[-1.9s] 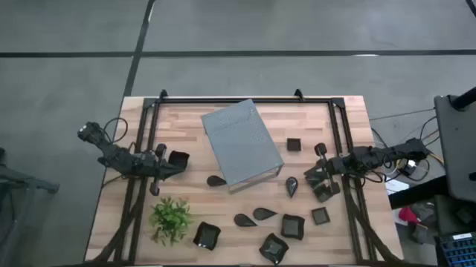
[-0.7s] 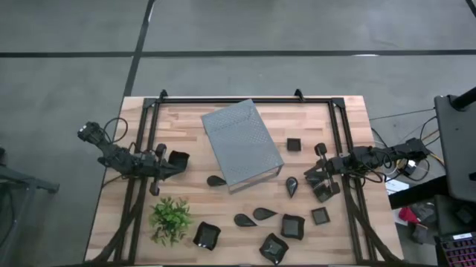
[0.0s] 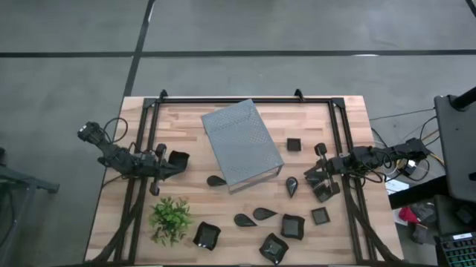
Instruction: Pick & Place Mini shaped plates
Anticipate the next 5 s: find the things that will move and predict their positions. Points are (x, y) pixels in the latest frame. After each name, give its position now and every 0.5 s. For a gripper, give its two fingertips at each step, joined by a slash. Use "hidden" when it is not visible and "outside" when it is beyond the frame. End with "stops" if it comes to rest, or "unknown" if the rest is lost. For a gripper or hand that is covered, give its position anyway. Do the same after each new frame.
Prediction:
black teardrop mini plate: (292, 186) (292, 186) (292, 186) (292, 186) (292, 186) (292, 186) (293, 186) (291, 185) (284, 182) (266, 166) (252, 158)
robot's right gripper: (304, 174)/(304, 174) (305, 174)/(305, 174) (302, 179)/(301, 178) (300, 194)/(297, 187) (295, 192)/(293, 187) (295, 193)/(292, 188) (296, 191)/(295, 189) (293, 189)/(293, 189) (287, 191)/(287, 191) (268, 170)/(268, 170) (254, 162)/(254, 162)

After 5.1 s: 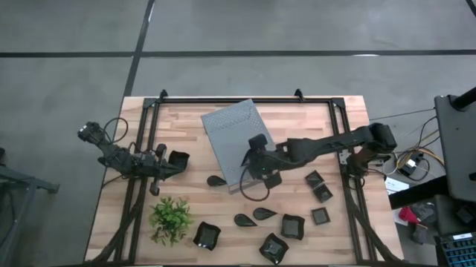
robot's right gripper: (253, 162)/(253, 162) (252, 161)/(252, 161) (254, 163)/(253, 160) (284, 165)/(283, 162) (303, 173)/(303, 170) (310, 175)/(311, 173) (307, 179)/(310, 175) (301, 173)/(302, 167) (294, 184)/(293, 180) (281, 208)/(280, 204) (271, 218)/(270, 215)

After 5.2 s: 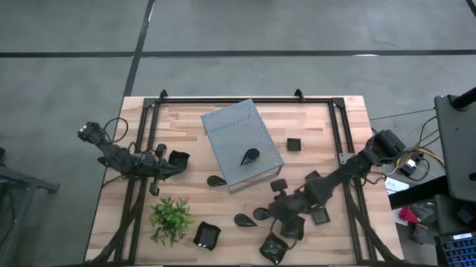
robot's right gripper: (273, 209)/(272, 206) (276, 208)/(276, 208) (277, 210)/(277, 210) (274, 212)/(274, 212) (273, 208)/(273, 208) (271, 217)/(271, 217) (272, 221)/(271, 221) (261, 228)/(261, 228) (262, 227)/(262, 227) (263, 225)/(261, 223) (264, 222)/(261, 218)

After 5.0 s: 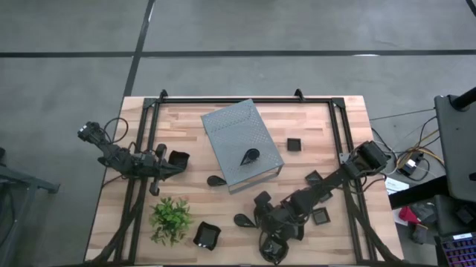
black teardrop mini plate: (260, 215) (260, 215) (260, 214) (259, 212) (254, 192) (252, 178) (251, 169) (250, 159) (250, 155) stops
robot's right gripper: (264, 222)/(261, 218) (264, 219)/(262, 216) (263, 217)/(263, 217) (264, 216)/(264, 216) (258, 204)/(258, 204) (259, 173)/(259, 173) (255, 160)/(255, 159) stops

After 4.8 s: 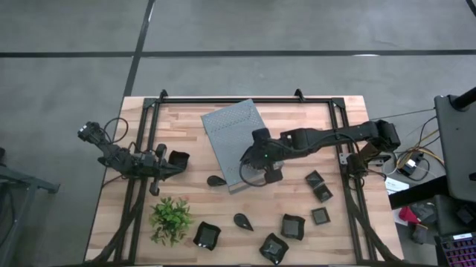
robot's right gripper: (254, 158)/(254, 158) (255, 157)/(254, 154) (260, 170)/(259, 166) (273, 206)/(271, 204) (271, 218)/(269, 216) (255, 221)/(253, 221) (249, 215)/(247, 215) (249, 220)/(247, 220) stops

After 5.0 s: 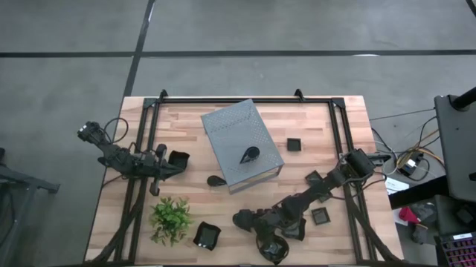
black teardrop mini plate: (241, 221) (240, 219) (242, 217) (247, 193) (250, 161) (252, 147) (251, 151) stops
robot's right gripper: (246, 221)/(244, 221) (245, 220)/(245, 220) (247, 220)/(247, 220) (257, 206)/(257, 206) (252, 162)/(252, 162) (256, 148)/(256, 148) (254, 155)/(254, 155) (254, 156)/(254, 156) (253, 157)/(253, 157) (253, 160)/(252, 157) (262, 170)/(262, 167)

